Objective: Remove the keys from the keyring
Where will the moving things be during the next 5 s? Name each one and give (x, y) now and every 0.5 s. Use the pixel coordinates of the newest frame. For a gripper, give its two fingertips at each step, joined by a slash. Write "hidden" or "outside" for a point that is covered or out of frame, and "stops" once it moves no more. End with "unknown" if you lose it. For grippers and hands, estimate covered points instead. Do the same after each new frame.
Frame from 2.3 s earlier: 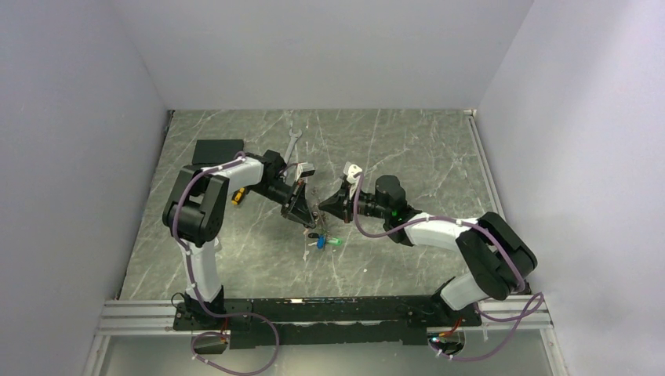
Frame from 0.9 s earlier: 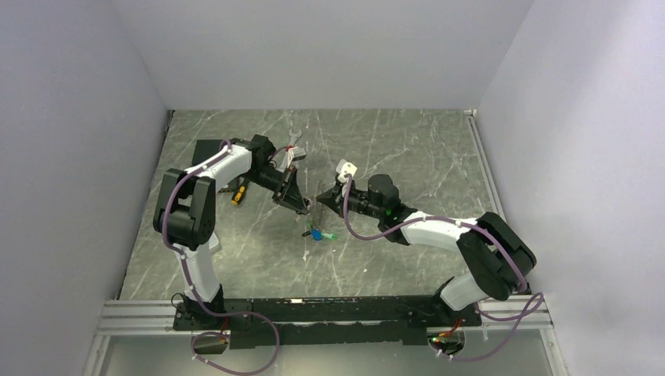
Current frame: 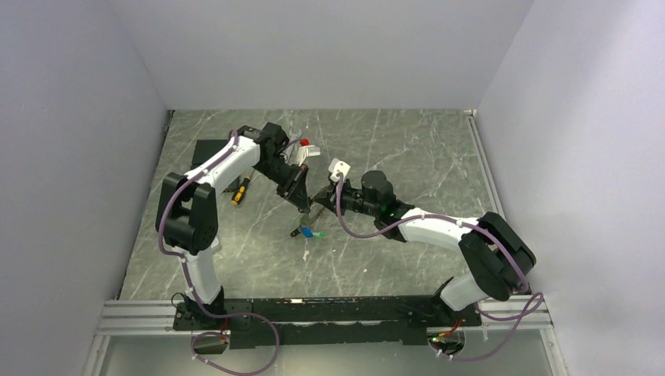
key with blue tag: (308, 232) (305, 235) (309, 236) (315, 236) (317, 236) (316, 237) (304, 234) (302, 235) (299, 225) (297, 219) hidden
key with green tag: (316, 235) (314, 235) (315, 235) (318, 233) (321, 233) (322, 234) (313, 233) (306, 237) (304, 230) (308, 223) (319, 221)
dark-headed key: (296, 233) (295, 233) (298, 233) (304, 232) (306, 232) (304, 231) (296, 227) (302, 225) (302, 223) (308, 221) (317, 221)
robot's left gripper: (310, 211)/(310, 211) (303, 211)/(303, 211) (301, 207)/(301, 207) (301, 205)/(301, 205) (304, 204)/(304, 204) (304, 202)/(304, 202) (301, 199)/(301, 199) (304, 200)/(304, 200) (301, 203)/(301, 203) (305, 204)/(305, 204) (311, 207)/(311, 207)
robot's right gripper: (314, 197)/(315, 197) (313, 198)/(313, 198) (314, 196)/(314, 196) (314, 199)/(314, 198) (314, 200)/(314, 200) (316, 202)/(319, 196) (334, 188)/(337, 179) (344, 173)/(350, 160) (341, 171)/(352, 144) (336, 207)/(338, 187) (328, 210)/(328, 202)

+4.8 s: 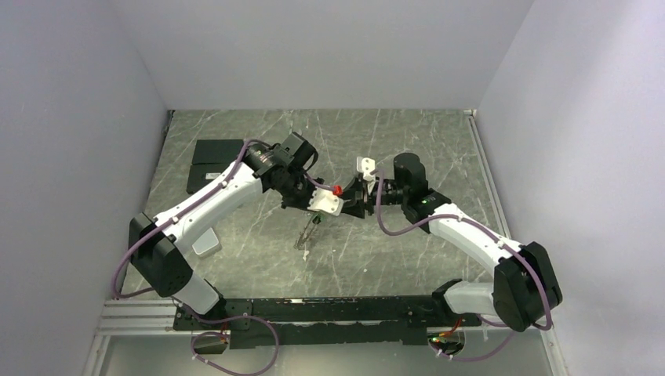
robot's left gripper: (310, 207)/(310, 207) (312, 208)/(312, 208) (313, 209)/(313, 209) (312, 211)/(312, 211) (312, 211)/(312, 211) (313, 211)/(313, 211) (314, 212)/(314, 212) (314, 212)/(314, 212) (307, 213)/(307, 213) (307, 217)/(307, 217) (311, 220)/(311, 220)
robot's right gripper: (333, 209)/(334, 199) (326, 214)/(327, 206) (323, 216)/(323, 208) (322, 216)/(322, 209) (324, 220)/(325, 212) (324, 221)/(324, 212) (321, 222)/(321, 213) (320, 216)/(320, 215) (321, 213)/(321, 212) stops

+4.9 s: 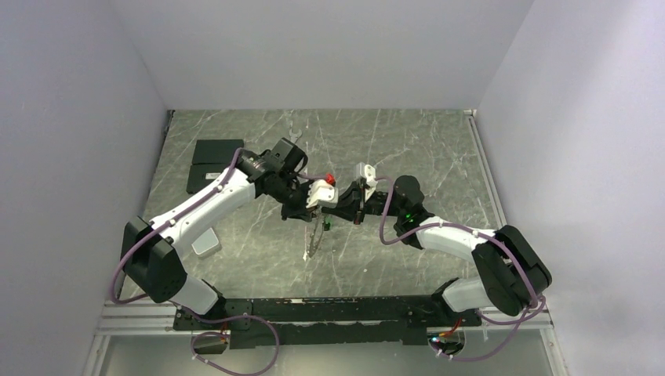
large metal keyring: (316, 234) (324, 232) (325, 231) (325, 225) (321, 216) (319, 223) (323, 228) (323, 228) stops
key with green tag: (326, 224) (321, 223) (318, 219) (335, 215) (343, 216) (336, 219) (332, 218) (334, 218) (341, 222) (336, 221) (331, 222)
dark-headed key: (326, 225) (321, 225) (317, 220) (317, 206) (324, 201) (328, 218) (328, 224) (329, 224) (333, 227) stops
robot's left gripper: (311, 220)/(311, 220) (311, 222)/(311, 222) (310, 219)/(310, 222) (301, 194)/(303, 203) (301, 173)/(303, 179) (313, 202)/(314, 207) (316, 206)/(316, 210) (321, 206)/(321, 210) (323, 210)/(323, 212) (322, 210)/(322, 210) (319, 214)/(319, 214)
robot's right gripper: (322, 208)/(322, 208) (324, 208)/(324, 208) (325, 207)/(325, 207) (328, 203)/(328, 202) (329, 197)/(329, 196) (327, 203)/(327, 203) (328, 207)/(328, 206) (328, 207)/(328, 207) (327, 209)/(327, 208) (328, 210)/(328, 206) (328, 205)/(328, 197)

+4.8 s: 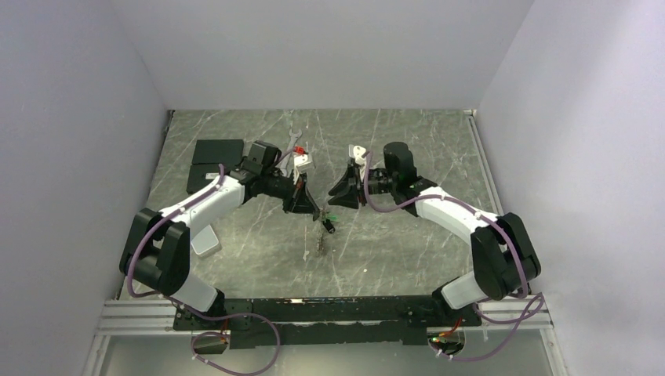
key with green tag: (331, 219) (331, 223) (332, 223) (329, 220) (323, 216) (316, 213) (313, 216) (312, 216) (311, 216) (314, 218) (320, 221)
dark-headed key: (328, 225) (330, 232) (330, 233) (326, 229) (319, 221) (313, 214) (314, 219) (314, 218) (314, 218) (315, 222) (315, 226)
robot's left gripper: (319, 212)/(319, 212) (320, 215)/(320, 215) (321, 216)/(321, 216) (317, 206)/(318, 211) (318, 206)/(319, 211) (319, 203)/(319, 206) (316, 197)/(316, 201) (318, 202)/(318, 203) (318, 205)/(318, 205) (317, 211)/(317, 211) (318, 213)/(318, 213)
robot's right gripper: (328, 202)/(328, 194) (325, 218)/(325, 209) (322, 216)/(322, 213) (321, 209)/(321, 209) (320, 204)/(320, 204) (319, 202)/(319, 201) (319, 201)/(319, 201) (319, 201)/(319, 201) (319, 203)/(319, 201) (322, 203)/(321, 193) (321, 217)/(320, 208)

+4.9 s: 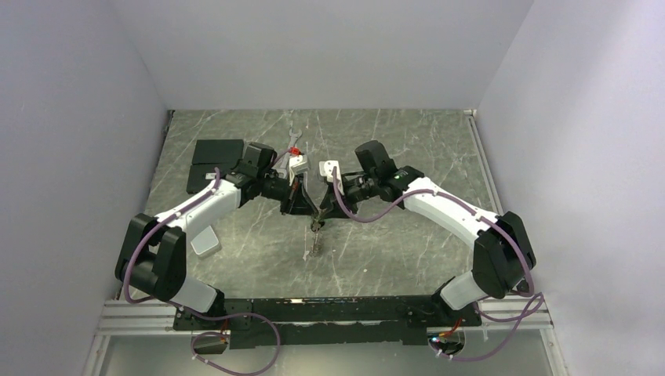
large metal keyring: (319, 234) (320, 234) (323, 234) (324, 230) (324, 226) (325, 223) (324, 220) (324, 218) (333, 209) (356, 206) (364, 225)
key with green tag: (320, 221) (323, 221) (323, 219) (316, 216) (311, 213) (311, 211) (318, 207) (324, 203) (315, 208) (349, 199) (377, 218)
dark-headed key: (315, 225) (314, 227) (314, 227) (314, 225) (316, 221) (318, 217) (322, 214) (325, 211) (315, 208) (308, 204) (297, 207)
robot's left gripper: (318, 213)/(318, 213) (319, 214)/(319, 214) (319, 213)/(319, 215) (317, 207)/(317, 209) (318, 205)/(318, 205) (319, 202)/(319, 202) (319, 204)/(319, 204) (320, 208)/(320, 208) (315, 203)/(315, 203) (307, 200)/(307, 200) (294, 202)/(294, 202)
robot's right gripper: (321, 217)/(320, 208) (320, 216)/(319, 209) (320, 211)/(320, 211) (320, 205)/(320, 204) (321, 202)/(321, 201) (322, 197)/(322, 197) (321, 194)/(321, 194) (321, 190)/(321, 189) (329, 185)/(329, 185) (358, 180)/(358, 180) (372, 201)/(372, 201)

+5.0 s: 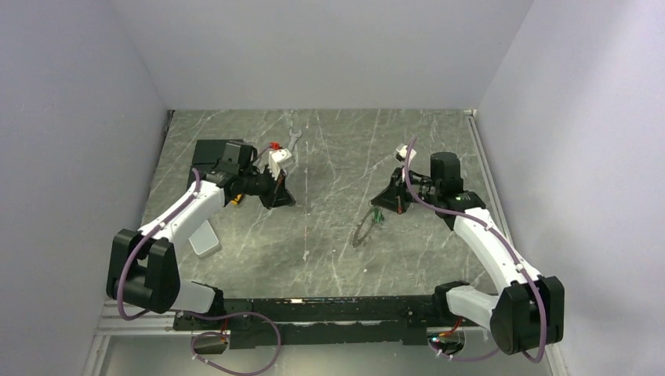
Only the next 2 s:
key with green tag: (377, 217) (376, 229) (375, 233) (371, 231) (369, 231)
dark-headed key: (297, 207) (285, 217) (279, 219) (278, 224) (279, 228)
robot's left gripper: (295, 202)/(295, 202) (285, 210)/(285, 210) (279, 216)/(279, 216) (275, 228)/(275, 228) (277, 223)/(277, 223)
robot's right gripper: (372, 201)/(373, 200) (365, 202)/(365, 202) (357, 204)/(359, 202) (356, 207)/(369, 196) (373, 202)/(392, 186)

